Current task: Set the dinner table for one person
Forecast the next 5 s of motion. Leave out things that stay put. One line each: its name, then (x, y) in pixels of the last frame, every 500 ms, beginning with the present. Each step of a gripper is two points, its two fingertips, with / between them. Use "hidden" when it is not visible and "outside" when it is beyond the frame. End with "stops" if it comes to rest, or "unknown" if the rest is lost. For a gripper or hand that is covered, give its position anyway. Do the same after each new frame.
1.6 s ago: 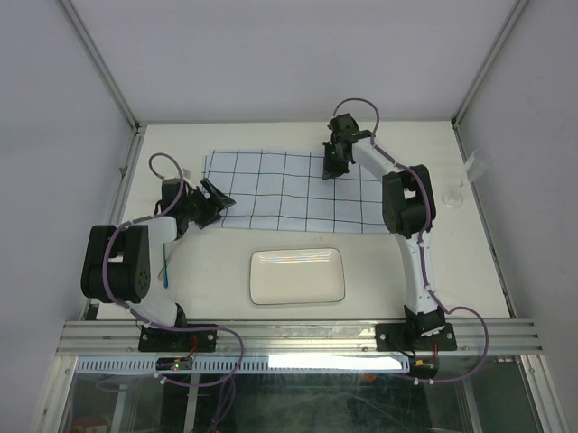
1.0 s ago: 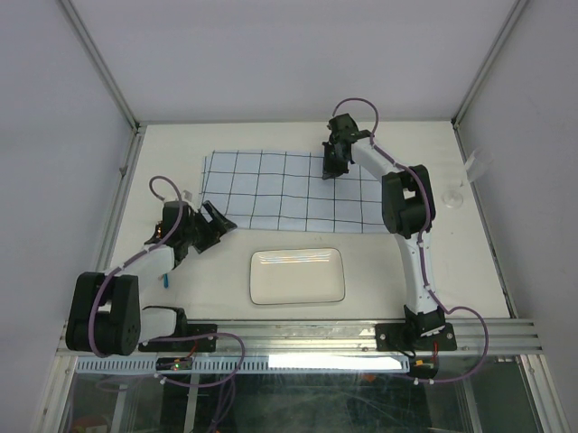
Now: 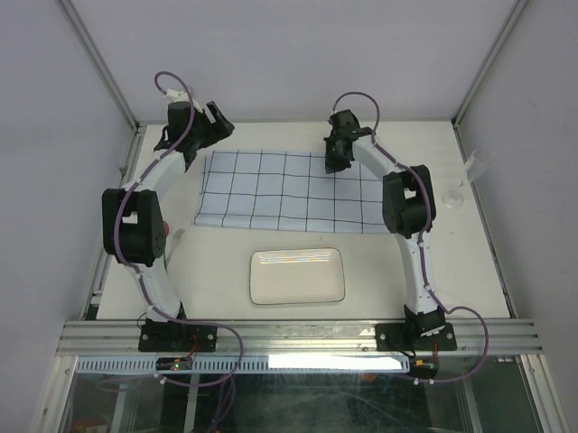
robot's left gripper: (212, 136)/(231, 126) (204, 143)/(222, 134) (206, 153)/(222, 145) (212, 149)/(224, 142) (215, 150)/(221, 147) (218, 151)/(218, 151) (213, 155)/(214, 154) (210, 149)/(211, 148) (208, 155)/(208, 155) (207, 165)/(207, 164) (205, 166)/(206, 166)
robot's right gripper: (328, 172)/(328, 172) (335, 169)/(335, 169) (338, 168)/(338, 168) (339, 167)/(339, 167) (339, 167)/(339, 167) (339, 167)/(339, 167) (339, 167)/(339, 167) (339, 167)/(339, 167) (339, 170)/(339, 170) (340, 171)/(340, 171) (353, 169)/(353, 169)

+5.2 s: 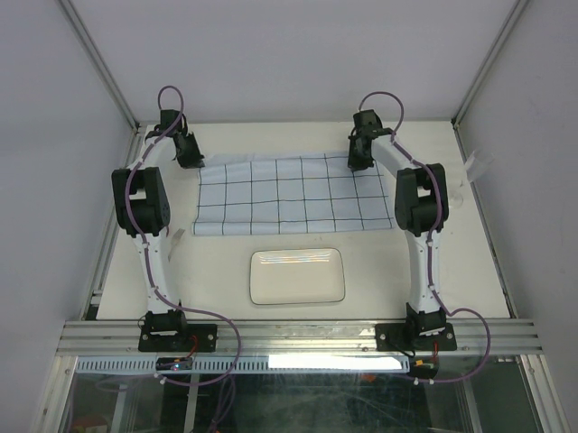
robot's left gripper: (202, 166)/(203, 165) (200, 166)/(200, 166) (202, 162)/(203, 162) (207, 148)/(208, 148) (198, 155)/(213, 149) (195, 139)/(209, 133) (202, 155)/(214, 150) (209, 154)/(209, 154) (203, 158)/(215, 153) (204, 158)/(213, 155) (210, 155)/(213, 154)
robot's right gripper: (354, 169)/(354, 169) (348, 169)/(348, 169) stops

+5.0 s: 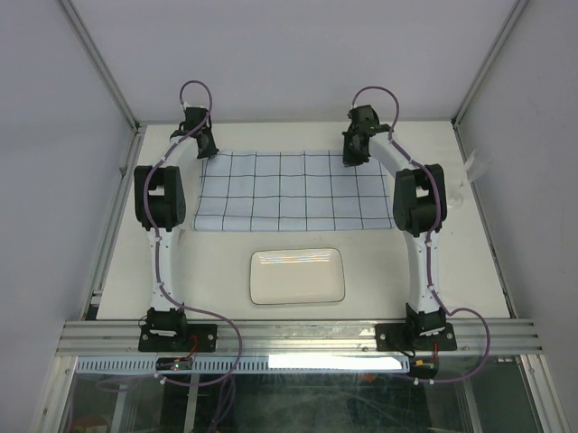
robot's left gripper: (210, 155)/(213, 154) (209, 155)/(210, 155) (207, 165)/(207, 165) (198, 160)/(199, 160) (216, 179)/(217, 179) (231, 191)/(231, 191) (232, 181)/(232, 181) (231, 179)/(231, 179) (213, 180)/(221, 178) (198, 206)/(209, 204) (184, 209)/(196, 206)
robot's right gripper: (347, 165)/(347, 165) (347, 165)/(347, 165) (348, 166)/(348, 166) (348, 166)/(348, 166) (348, 170)/(348, 170) (347, 173)/(347, 173) (353, 172)/(353, 172) (364, 171)/(364, 171) (365, 166)/(365, 166) (358, 178)/(359, 178) (353, 181)/(354, 181)

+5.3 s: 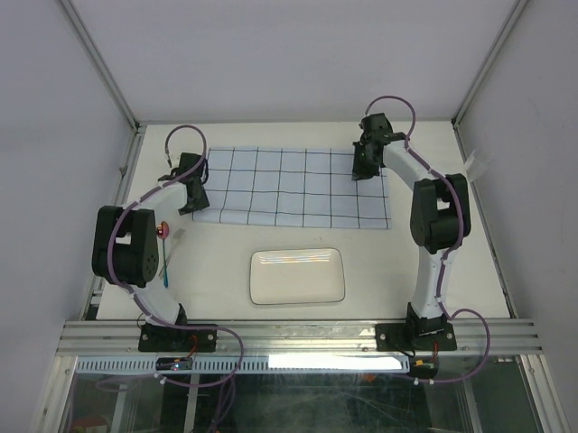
light blue checked placemat: (293, 187) (294, 187) (295, 190) (296, 192) (297, 191) (299, 192) (301, 192) stops
robot's left gripper: (188, 211)/(199, 207) (196, 214)/(196, 214) (194, 209)/(195, 209) (202, 228)/(203, 228) (207, 235)/(207, 234) (214, 238)/(215, 238) (224, 248)/(226, 248) (211, 218)/(231, 211) (220, 196)/(224, 194) (229, 203)/(230, 202) (233, 201)/(233, 201)
robot's right gripper: (353, 178)/(354, 179) (352, 179)/(353, 179) (350, 181)/(351, 181) (347, 182)/(348, 182) (316, 163)/(317, 163) (305, 171)/(306, 171) (307, 171)/(308, 171) (309, 171)/(310, 171) (314, 175)/(315, 175) (328, 172)/(328, 172) (356, 153)/(356, 153)

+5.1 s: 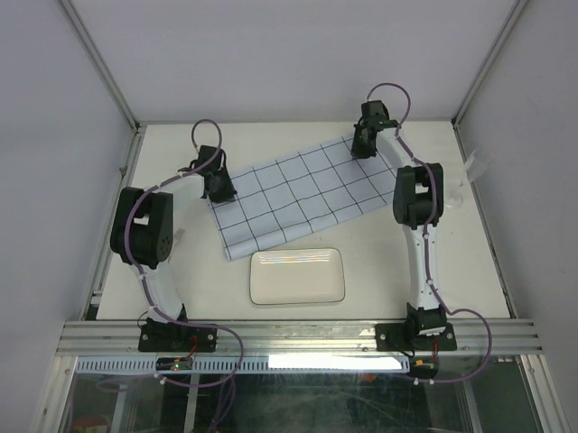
robot's left gripper: (234, 199)/(234, 199) (232, 190)/(233, 190) (223, 176)/(224, 176) (229, 183)/(229, 183) (218, 205)/(218, 205) (216, 197)/(216, 197) (211, 185)/(212, 185) (212, 187)/(212, 187) (224, 158)/(224, 158) (278, 182)/(278, 182) (304, 204)/(305, 203)
robot's right gripper: (355, 157)/(355, 157) (362, 162)/(362, 162) (370, 170)/(370, 170) (371, 170)/(371, 170) (372, 153)/(372, 153) (377, 152)/(377, 152) (383, 164)/(383, 164) (389, 176)/(389, 176) (386, 177)/(386, 177) (347, 189)/(347, 189) (325, 204)/(325, 204)

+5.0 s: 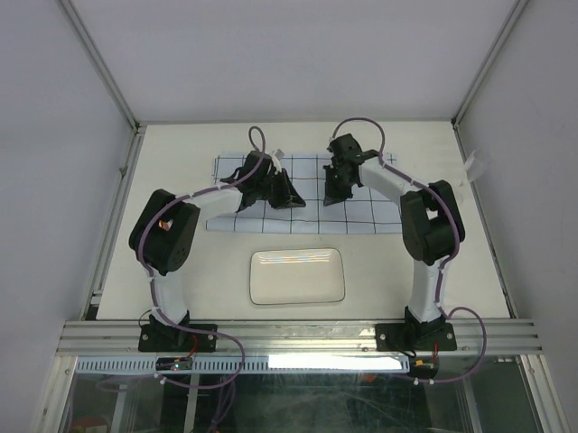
robot's left gripper: (304, 203)/(305, 203) (305, 220)/(305, 220) (304, 225)/(305, 224) (302, 228)/(302, 228) (276, 232)/(276, 232) (248, 229)/(249, 229) (246, 194)/(246, 193) (256, 211)/(257, 211) (262, 219)/(262, 219) (264, 220)/(265, 220) (259, 235)/(259, 235)
robot's right gripper: (326, 203)/(326, 203) (314, 218)/(314, 218) (312, 232)/(312, 232) (314, 232)/(314, 232) (327, 231)/(327, 231) (340, 232)/(340, 232) (350, 216)/(350, 216) (341, 201)/(341, 201) (304, 185)/(304, 185) (296, 195)/(296, 195) (295, 192)/(295, 192)

